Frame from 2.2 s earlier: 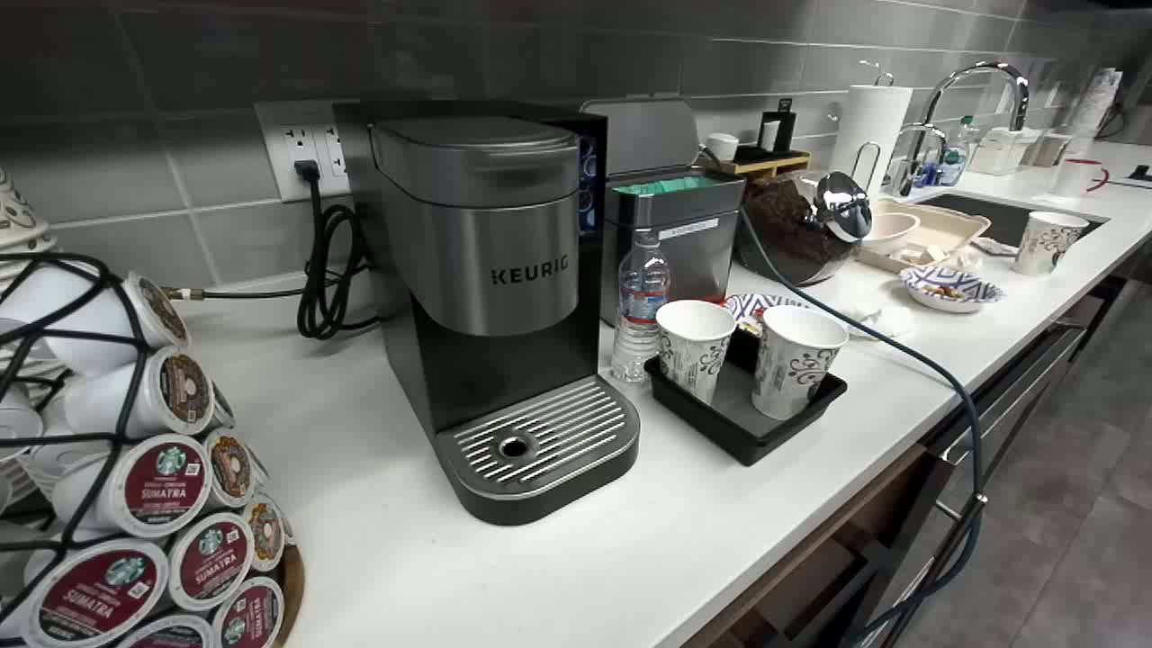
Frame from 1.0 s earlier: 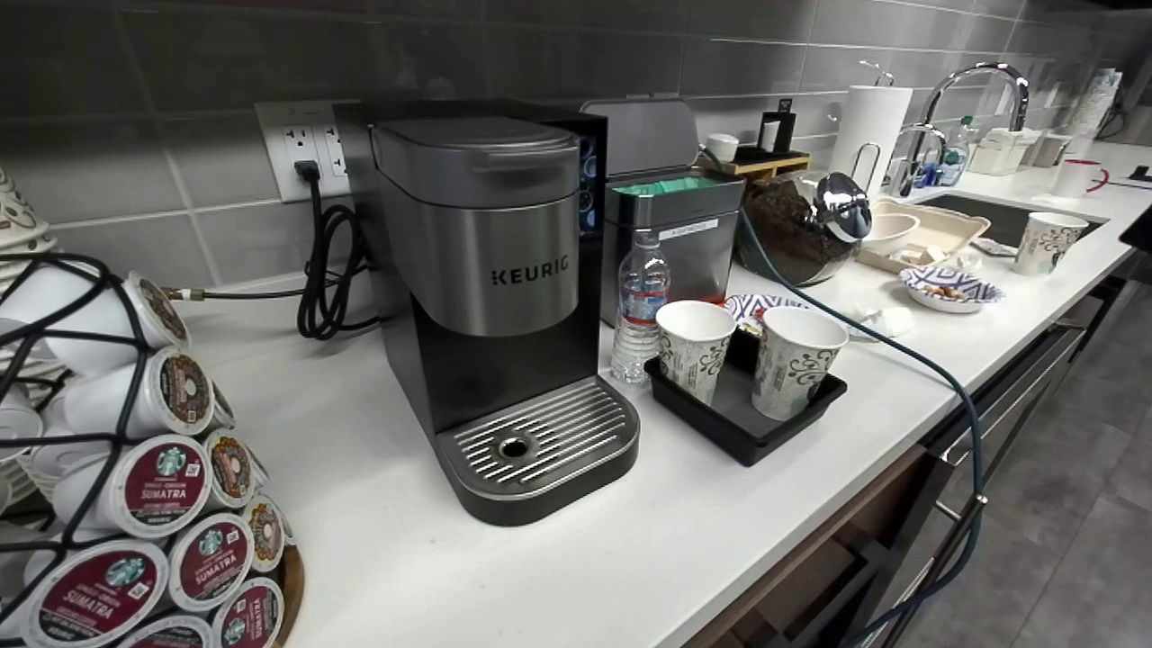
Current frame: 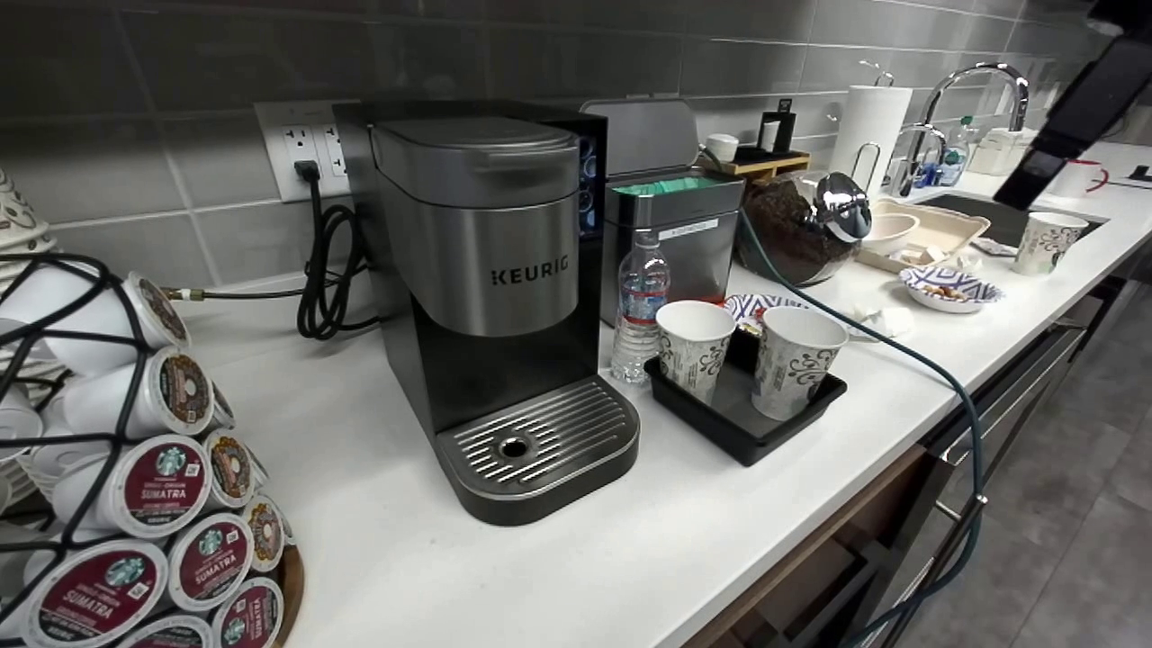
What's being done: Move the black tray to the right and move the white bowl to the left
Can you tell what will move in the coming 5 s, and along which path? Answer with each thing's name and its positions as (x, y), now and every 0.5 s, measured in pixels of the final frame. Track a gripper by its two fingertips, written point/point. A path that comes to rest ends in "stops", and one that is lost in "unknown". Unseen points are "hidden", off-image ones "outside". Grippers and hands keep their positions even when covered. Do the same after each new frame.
gripper: (1015, 193)/(1008, 207) (924, 178)/(890, 191) (927, 177)/(888, 191) (913, 210)/(874, 234) (834, 234)/(802, 248) (814, 252)/(779, 265) (827, 301)/(775, 311) (830, 309)/(774, 317) (807, 330)/(752, 338) (803, 335)/(749, 343) (807, 351)/(752, 358)

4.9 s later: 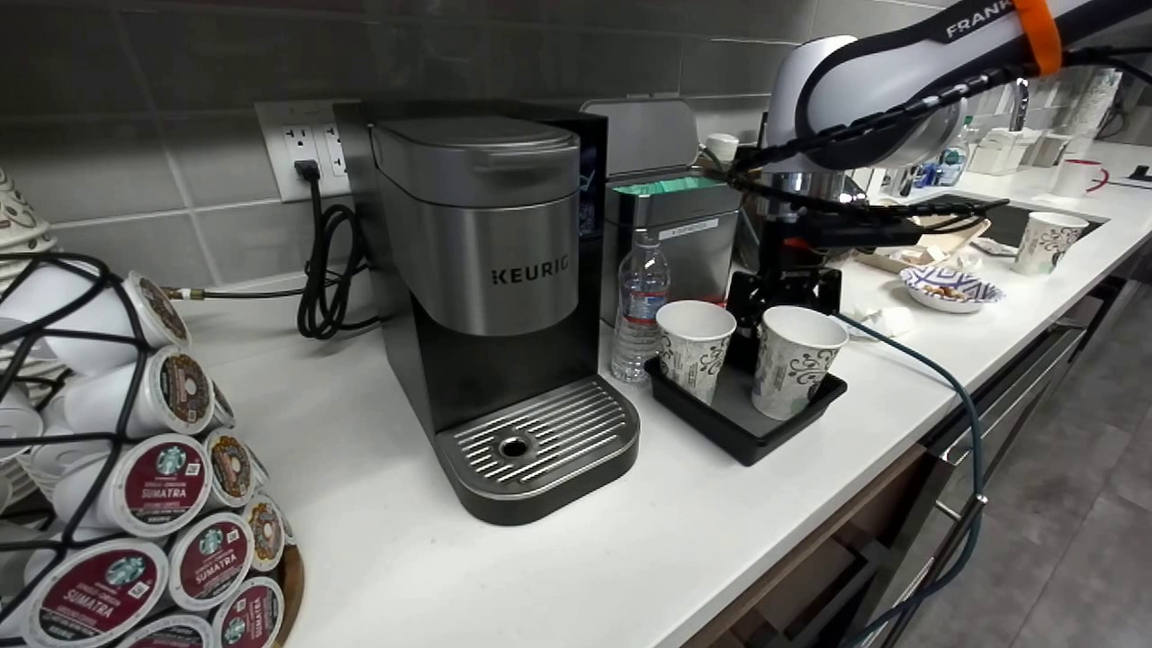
black tray: (745, 394) (744, 394) (727, 396) (725, 389) (723, 382) (732, 382) (762, 396) (769, 398) (767, 384) (765, 364) (772, 337)
patterned paper cup: (693, 353) (692, 353) (677, 353) (674, 347) (671, 342) (679, 343) (706, 355) (712, 357) (710, 342) (709, 321) (718, 292)
patterned paper cup: (794, 362) (793, 362) (778, 364) (775, 360) (772, 357) (780, 355) (811, 358) (818, 357) (817, 346) (816, 331) (824, 304)
gripper: (806, 345)/(752, 353) (788, 360)/(746, 362) (758, 366)/(748, 367) (750, 364)/(745, 364) (750, 358)/(746, 359) (765, 361)/(761, 362) (789, 362)/(786, 364) (790, 363)/(788, 365) (785, 364)/(783, 365) (786, 347)/(783, 348) (793, 320)/(790, 320)

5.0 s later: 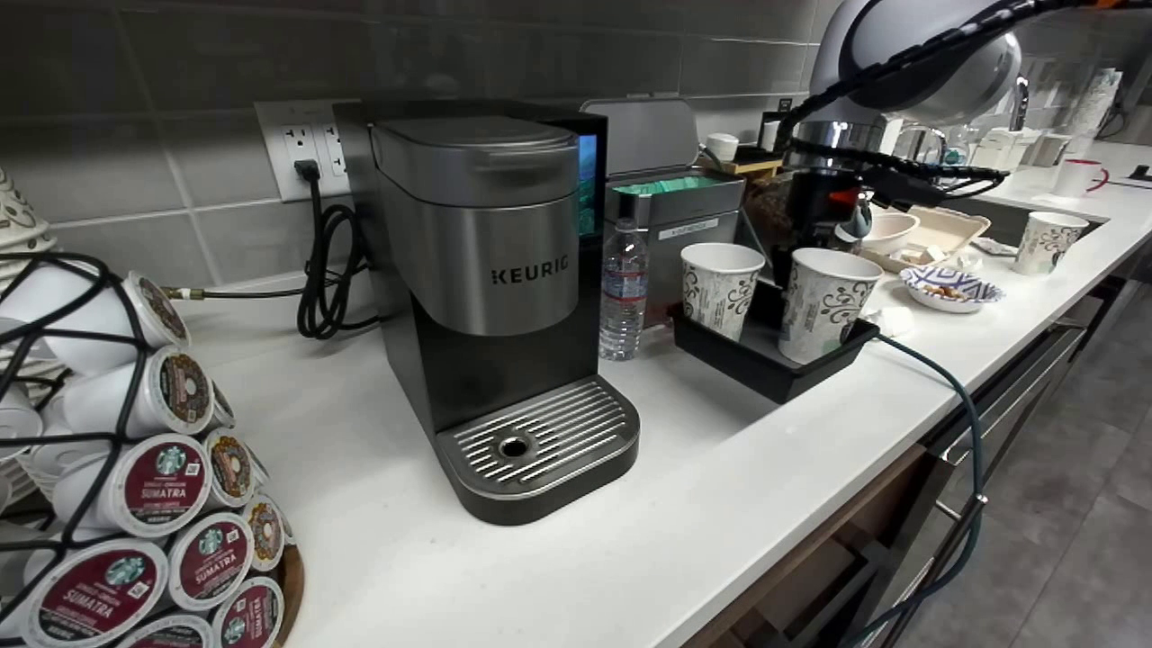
black tray: (772, 337) (795, 316) (803, 307) (809, 302) (814, 292) (827, 284) (844, 275) (847, 262) (854, 264) (868, 279) (879, 288)
patterned paper cup: (718, 292) (742, 271) (752, 265) (759, 262) (767, 256) (782, 246) (799, 239) (816, 223) (826, 225) (839, 240) (848, 250)
patterned paper cup: (824, 304) (844, 285) (852, 279) (857, 277) (860, 272) (874, 262) (887, 256) (899, 247) (907, 248) (920, 260) (928, 268)
gripper: (793, 320)/(790, 320) (813, 300)/(810, 300) (831, 292)/(828, 293) (831, 293)/(828, 293) (840, 287)/(837, 287) (858, 281)/(855, 280) (875, 276)/(871, 275) (887, 266)/(884, 265) (889, 261)/(886, 261) (900, 273)/(897, 273) (900, 275)/(898, 275)

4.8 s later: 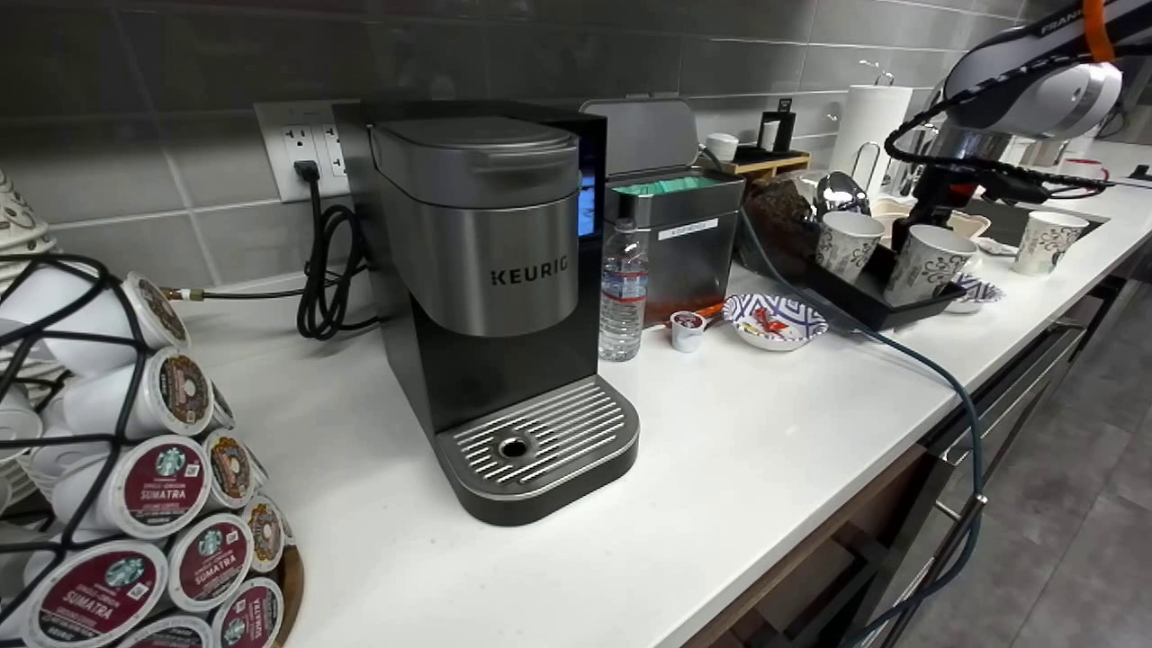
black tray: (877, 286) (881, 291) (886, 295) (892, 299) (900, 308) (904, 312) stops
patterned paper cup: (846, 248) (850, 253) (853, 258) (857, 263) (866, 272) stops
patterned paper cup: (927, 266) (929, 270) (931, 274) (933, 278) (941, 284) (945, 286) (952, 286) (960, 286) stops
white bowl with blue pattern: (950, 290) (950, 290) (950, 290) (950, 290) (950, 290) (952, 290) (960, 290) (971, 290) stops
gripper: (901, 277)/(899, 277) (899, 276)/(897, 276) (899, 281)/(897, 281) (898, 284)/(896, 284) (902, 293)/(901, 294) (905, 295)/(904, 296) (912, 300)/(910, 305) (922, 299)/(915, 312) (924, 287)/(916, 302) (923, 269)/(915, 285) (926, 246)/(915, 261)

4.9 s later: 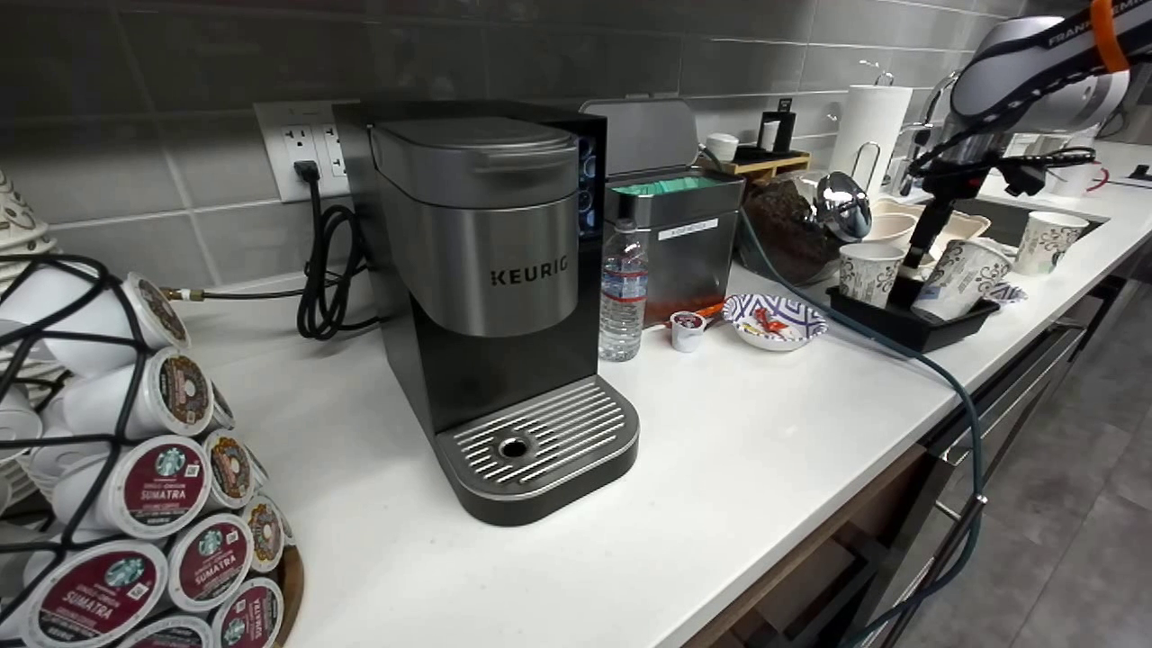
gripper: (923, 251)/(913, 266) (951, 209)/(942, 215) (958, 198)/(952, 199) (965, 204)/(943, 204) (1025, 244)/(991, 243) (1041, 254)/(1008, 249) (1033, 269)/(989, 264) (1037, 290)/(992, 280) (1026, 301)/(1002, 291) (1000, 294)/(998, 292) (1013, 286)/(1012, 286)

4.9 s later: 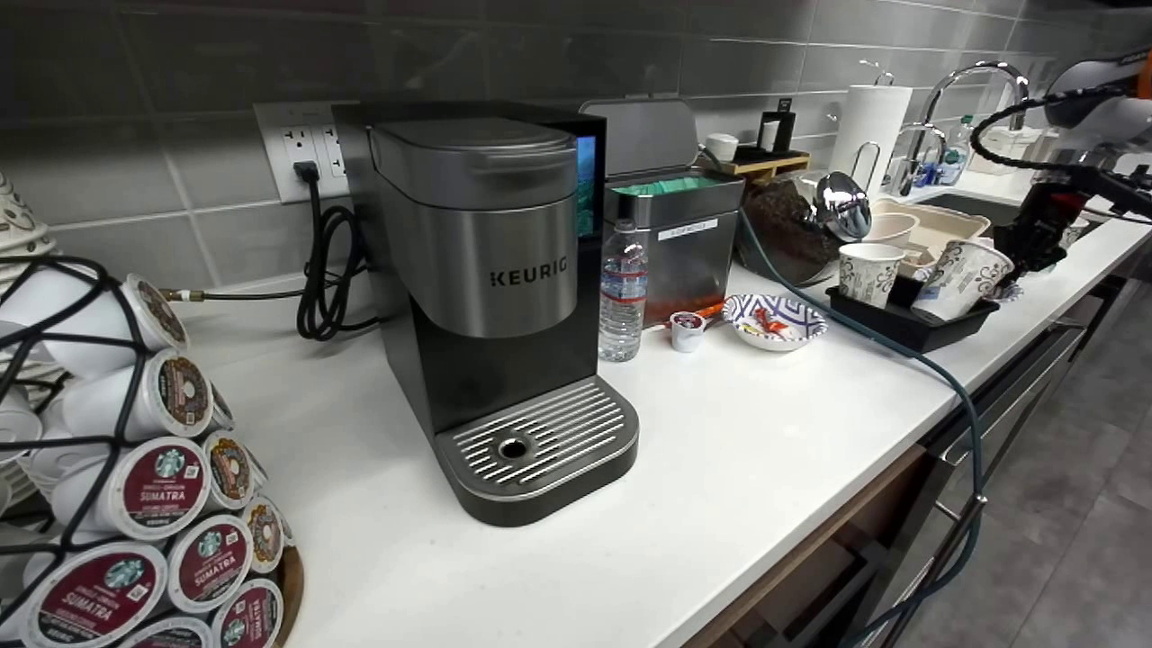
white bowl with blue pattern: (974, 288) (1002, 286) (1024, 273) (1031, 226) (1041, 174) (1061, 122) (1076, 119) (1081, 112) (1071, 64) (1082, 30) (1092, 6)
gripper: (1008, 288)/(1006, 288) (1054, 281)/(1052, 281) (1061, 273)/(1060, 272) (1079, 221)/(1078, 220) (1077, 172)/(1076, 171) (1097, 119)/(1096, 117) (1110, 114)/(1110, 113) (1112, 113)/(1111, 111) (1117, 54)/(1116, 53) (1141, 10)/(1141, 8) (1150, 4)/(1150, 2)

